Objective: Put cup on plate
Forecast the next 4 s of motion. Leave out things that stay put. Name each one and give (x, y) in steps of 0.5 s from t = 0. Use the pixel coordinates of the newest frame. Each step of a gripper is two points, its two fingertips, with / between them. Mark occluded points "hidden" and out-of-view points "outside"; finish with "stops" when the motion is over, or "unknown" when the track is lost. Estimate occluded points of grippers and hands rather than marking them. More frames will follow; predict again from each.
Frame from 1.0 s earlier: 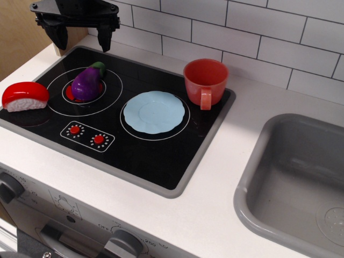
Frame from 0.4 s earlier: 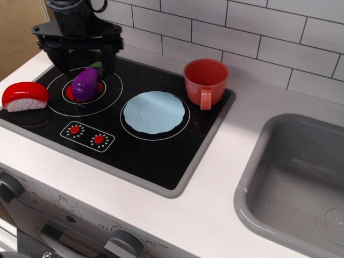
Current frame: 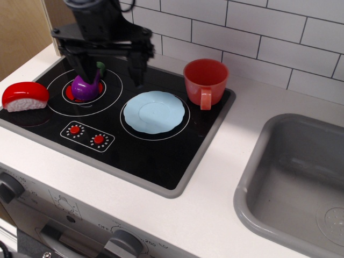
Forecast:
red plastic cup: (206, 82) (206, 82) (206, 82) (207, 82) (201, 78) (181, 75) (160, 94) (158, 99) (154, 101)
black robot gripper: (90, 84)/(139, 86) (152, 108)/(201, 110) (178, 110)/(225, 112) (194, 113)/(226, 113) (194, 113)/(213, 113) (170, 109)/(188, 110) (149, 127)/(166, 128) (146, 132)/(166, 132) (130, 134)/(169, 135)

